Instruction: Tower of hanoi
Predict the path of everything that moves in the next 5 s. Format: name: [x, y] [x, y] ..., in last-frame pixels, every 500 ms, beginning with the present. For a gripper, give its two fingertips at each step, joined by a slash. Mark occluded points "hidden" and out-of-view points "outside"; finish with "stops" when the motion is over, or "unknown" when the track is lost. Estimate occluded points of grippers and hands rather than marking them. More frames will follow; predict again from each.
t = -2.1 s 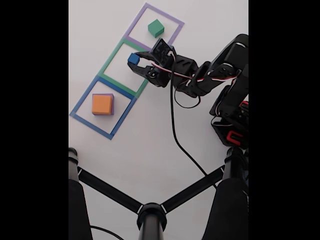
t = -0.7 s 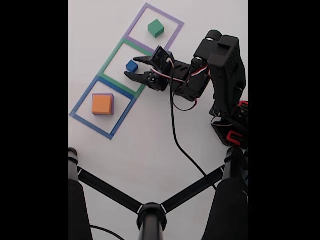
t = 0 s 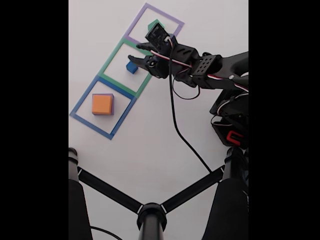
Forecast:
green cube: [156, 28] [156, 28] [156, 28] [156, 28] [156, 28] [156, 28] [156, 28] [156, 28] [156, 25] [157, 21] [166, 27]
black robot gripper: [129, 56]/[137, 46] [163, 29]/[174, 17] [171, 25]/[187, 12] [169, 26]/[189, 13] [155, 34]/[178, 20] [149, 35]/[170, 21] [146, 35]/[166, 22] [147, 33]/[163, 22] [149, 28]/[162, 20] [150, 26]/[163, 16] [159, 35]/[172, 21]

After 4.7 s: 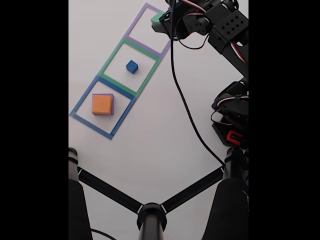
green cube: [159, 20] [170, 31] [150, 61] [120, 84] [105, 97] [99, 98] [98, 100] [99, 100] stops
black robot gripper: [153, 26]/[166, 15] [163, 41]/[176, 25] [145, 72]/[154, 52] [115, 92]/[121, 75] [100, 105]/[104, 88] [94, 107]/[98, 90] [93, 108]/[96, 91] [94, 110]/[98, 92] [90, 115]/[94, 89] [97, 97]/[100, 71] [129, 53]/[134, 37]

